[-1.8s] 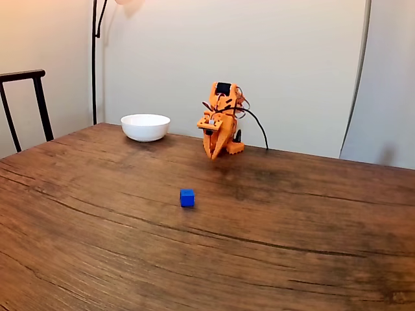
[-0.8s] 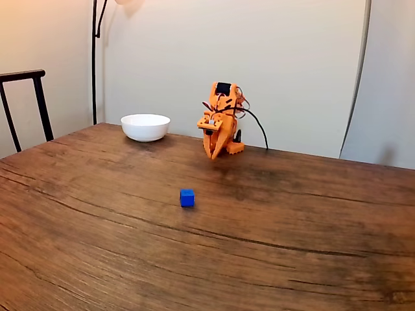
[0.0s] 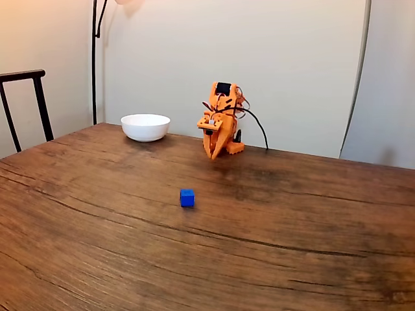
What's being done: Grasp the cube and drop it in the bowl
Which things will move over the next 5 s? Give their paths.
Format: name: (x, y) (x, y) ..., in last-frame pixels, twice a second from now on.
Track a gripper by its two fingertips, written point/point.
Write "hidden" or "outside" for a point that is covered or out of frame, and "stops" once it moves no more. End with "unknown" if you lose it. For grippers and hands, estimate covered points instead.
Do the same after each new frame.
gripper: (211, 154)/(211, 154) (211, 154)/(211, 154) (211, 154)/(211, 154) (211, 154)/(211, 154) (211, 154)/(211, 154) (212, 148)/(212, 148) (216, 123)/(216, 123) (212, 115)/(212, 115) (204, 121)/(204, 121) (195, 148)/(183, 147) (189, 177)/(172, 172)

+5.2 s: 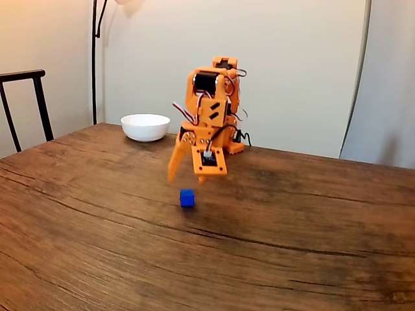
blue cube: (187, 198) (187, 198) (187, 198) (188, 197) (193, 194) stops
gripper: (194, 189)/(177, 183) (197, 201)/(179, 193) (196, 200)/(179, 193) (195, 202)/(184, 197) (195, 201)/(188, 199) (193, 186)/(182, 182) (189, 179)/(182, 176) (189, 179)/(179, 175) (192, 181)/(183, 174) (200, 187)/(190, 176) (177, 174)/(173, 166)

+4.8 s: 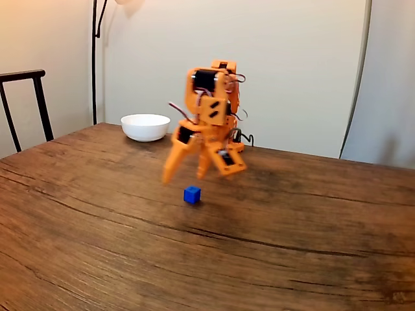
gripper: (193, 186)/(184, 176) (184, 171)/(177, 163) (203, 198)/(191, 186) (205, 205)/(195, 191) (197, 209)/(193, 196) (191, 210)/(188, 201) (184, 209)/(183, 204) (181, 195)/(180, 190) (193, 206)/(186, 193) (191, 209)/(186, 201) (189, 208)/(187, 204)

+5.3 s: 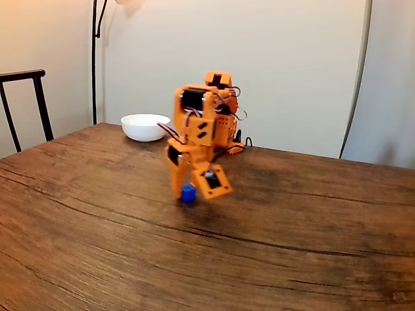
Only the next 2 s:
blue cube: (188, 192) (139, 143) (128, 109) (129, 103) (139, 114)
gripper: (183, 204)/(181, 201) (131, 143)/(131, 144) (108, 105)/(111, 106) (123, 93)/(128, 94) (129, 111)/(134, 112)

